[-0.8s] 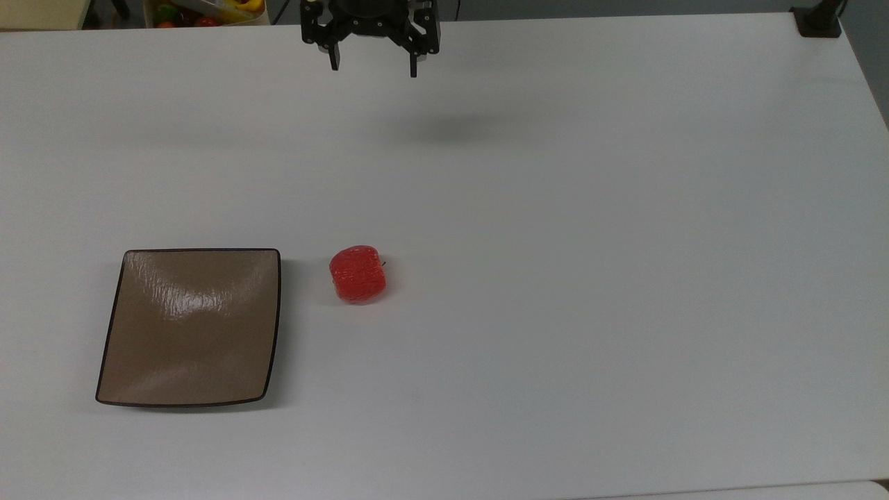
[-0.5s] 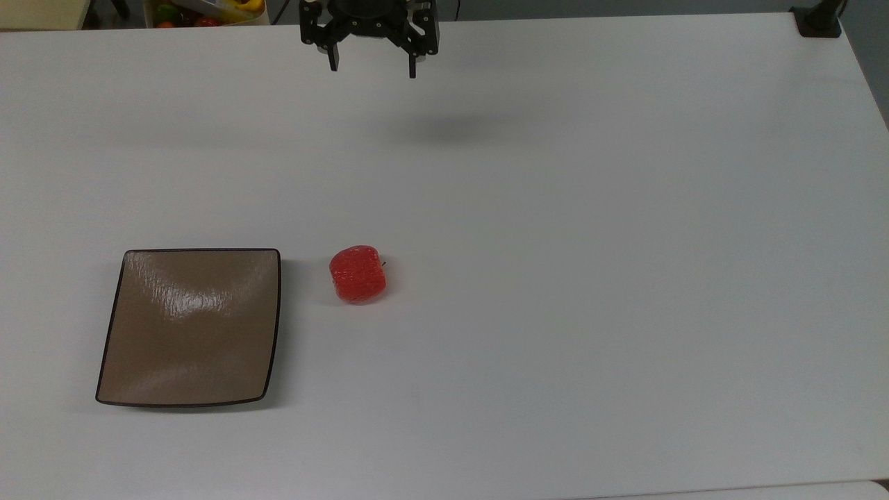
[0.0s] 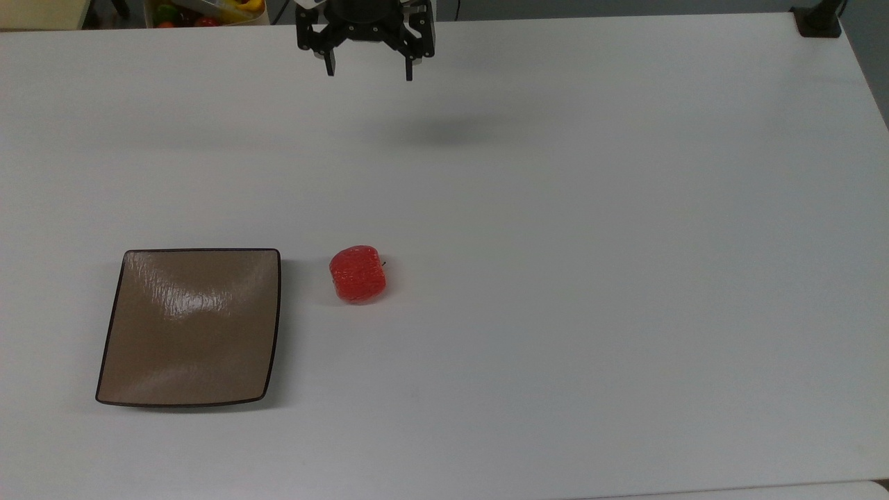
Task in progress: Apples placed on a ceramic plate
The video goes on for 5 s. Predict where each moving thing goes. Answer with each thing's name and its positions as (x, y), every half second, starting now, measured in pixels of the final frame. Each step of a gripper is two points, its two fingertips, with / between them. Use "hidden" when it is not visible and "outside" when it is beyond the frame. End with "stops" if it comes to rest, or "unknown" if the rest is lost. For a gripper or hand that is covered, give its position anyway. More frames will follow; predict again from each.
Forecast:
red apple: (358, 274) (358, 274) (358, 274) (350, 275) (342, 277) (319, 279) (225, 277) (187, 315) (187, 322) (193, 318) (182, 319)
gripper: (335, 72)/(405, 76) (332, 139)/(402, 141) (319, 219)/(385, 220) (312, 258)/(376, 258) (317, 277)/(364, 275) (303, 278)/(353, 278) (197, 270)/(251, 279) (183, 266)/(253, 279) (195, 236)/(263, 249) (239, 142)/(310, 156) (308, 65)/(383, 70)

